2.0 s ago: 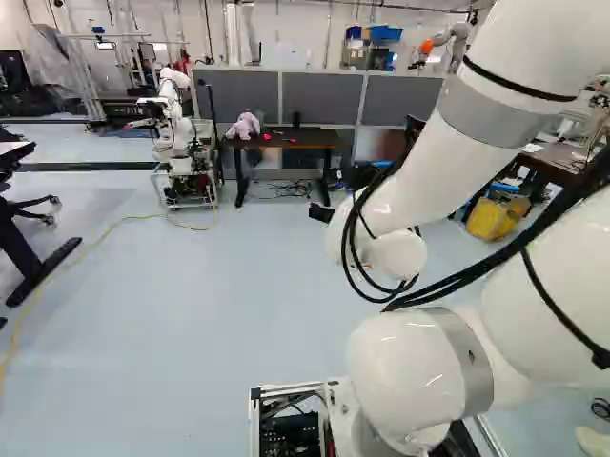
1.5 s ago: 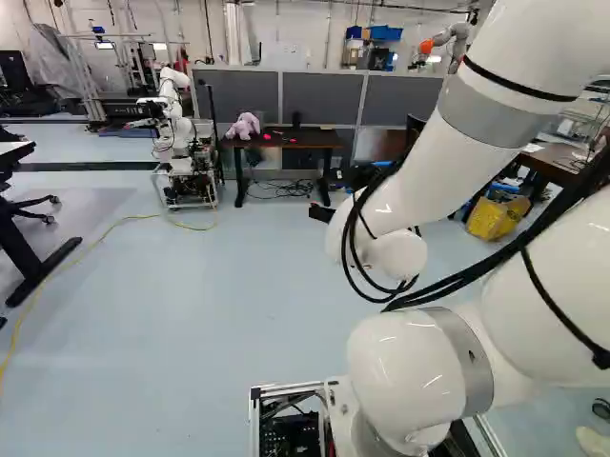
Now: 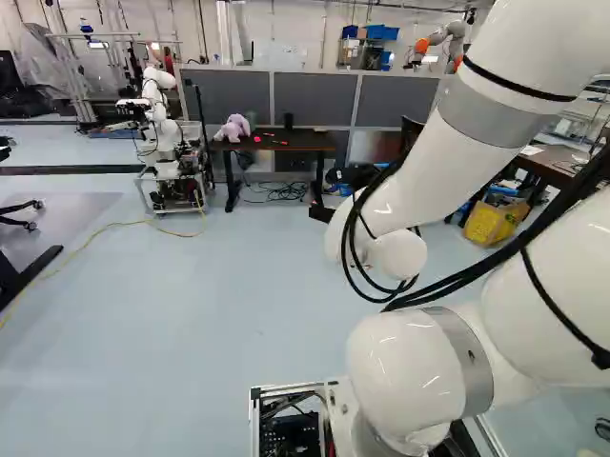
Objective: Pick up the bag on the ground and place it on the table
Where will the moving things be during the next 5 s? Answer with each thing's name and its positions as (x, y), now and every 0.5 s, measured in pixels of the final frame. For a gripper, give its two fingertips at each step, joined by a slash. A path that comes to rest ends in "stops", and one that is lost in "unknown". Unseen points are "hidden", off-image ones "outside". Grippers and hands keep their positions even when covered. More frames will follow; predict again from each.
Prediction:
brown paper bag: hidden hidden (344, 251) (346, 259) (350, 272) (352, 285) (347, 298) (339, 313) stops
robot's right gripper: (315, 205)/(357, 204) (315, 205)/(357, 204) (315, 205)/(357, 204) (315, 205)/(357, 204) (315, 205)/(357, 204) (315, 205)/(357, 204) (315, 205)/(357, 204) (316, 203)/(357, 202) (317, 199)/(356, 198) (318, 205)/(355, 203) (324, 218)/(360, 216)

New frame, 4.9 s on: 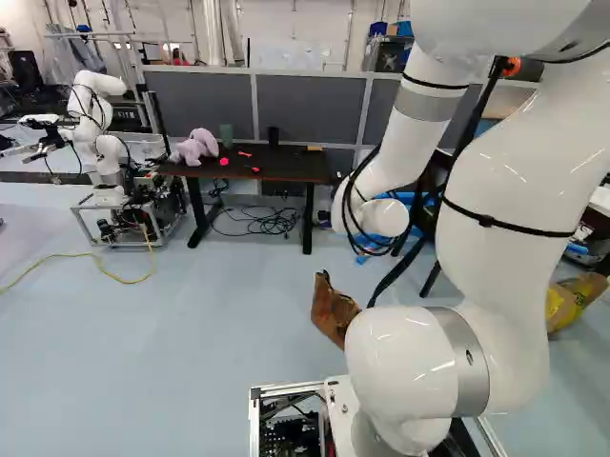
robot's right gripper: (323, 215)/(359, 213) (329, 230)/(364, 228) (332, 242)/(366, 239) (333, 253)/(365, 250) (332, 262)/(362, 257) (332, 269)/(360, 262) (331, 275)/(357, 266) (334, 288)/(355, 273) (335, 296)/(351, 276) (334, 302)/(350, 282) (333, 308)/(348, 289)

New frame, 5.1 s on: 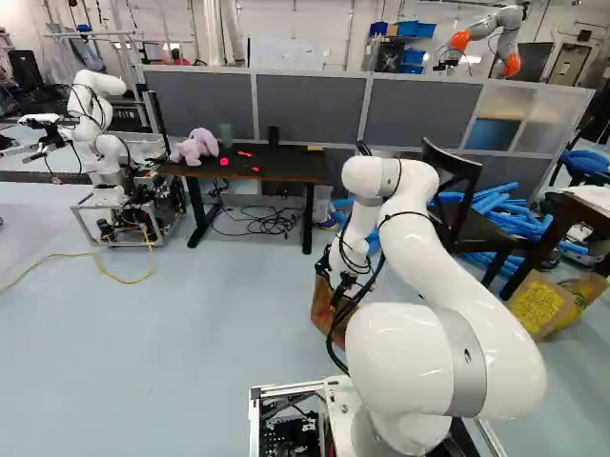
robot's right gripper: (333, 310)/(348, 290) (332, 316)/(347, 296) (337, 311)/(341, 306) (339, 309)/(339, 308) (339, 304)/(340, 304) (341, 299)/(341, 299) (342, 294)/(342, 293) stops

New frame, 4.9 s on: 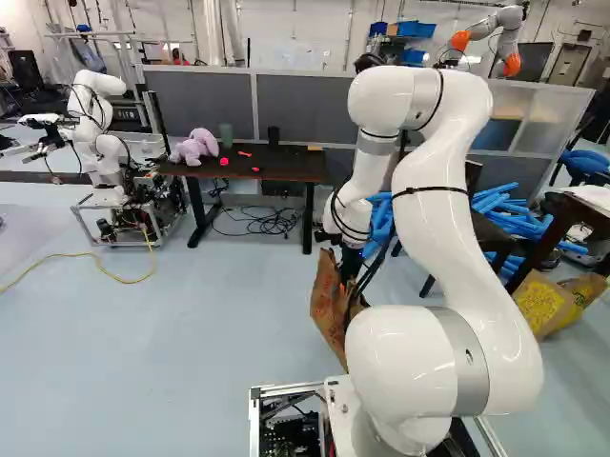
brown paper bag: (343, 310) (345, 305) (347, 299) (349, 293) (352, 289) (355, 284) (358, 278) (357, 273) (354, 270) (353, 259) (356, 252)
robot's right gripper: (345, 293)/(346, 293) (346, 288)/(347, 287) (347, 282)/(348, 281) (348, 277)/(349, 276) (350, 273)/(351, 272) (352, 267)/(353, 266) (354, 261)/(355, 260) (352, 255)/(353, 255) (350, 249)/(351, 248) (350, 236)/(351, 236) (351, 230)/(352, 230)

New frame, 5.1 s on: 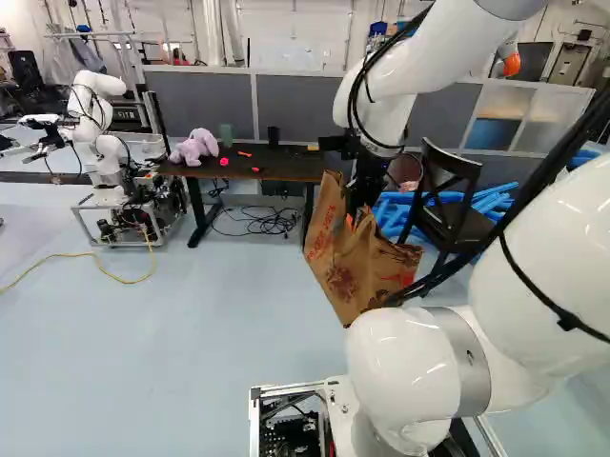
brown paper bag: (356, 251) (361, 245) (362, 235) (363, 226) stops
robot's right gripper: (351, 229)/(353, 229) (353, 222)/(354, 222) (353, 209)/(354, 209) (353, 198)/(355, 198) stops

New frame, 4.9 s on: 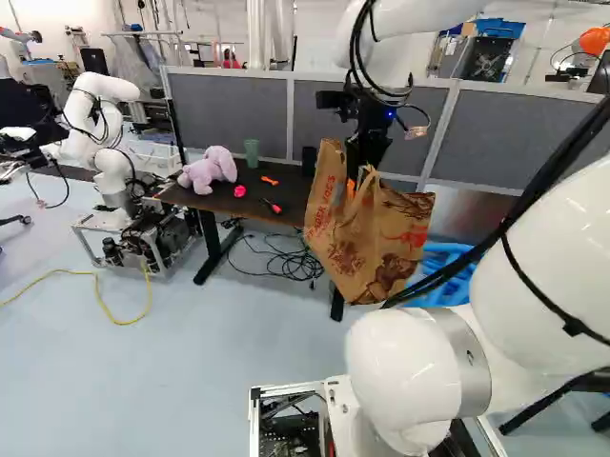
brown paper bag: (364, 224) (364, 224) (364, 223) (361, 219) (355, 209) (348, 200) (343, 193) (338, 186) (337, 180) (335, 186) (334, 195)
robot's right gripper: (353, 198)/(355, 197) (353, 198)/(355, 197) (353, 198)/(355, 197) (351, 195)/(353, 195) (347, 188)/(348, 188) (342, 179)/(343, 179) (338, 172)/(339, 172) (333, 167)/(334, 167) (332, 162)/(333, 162) (330, 168)/(331, 168) (329, 177)/(330, 177)

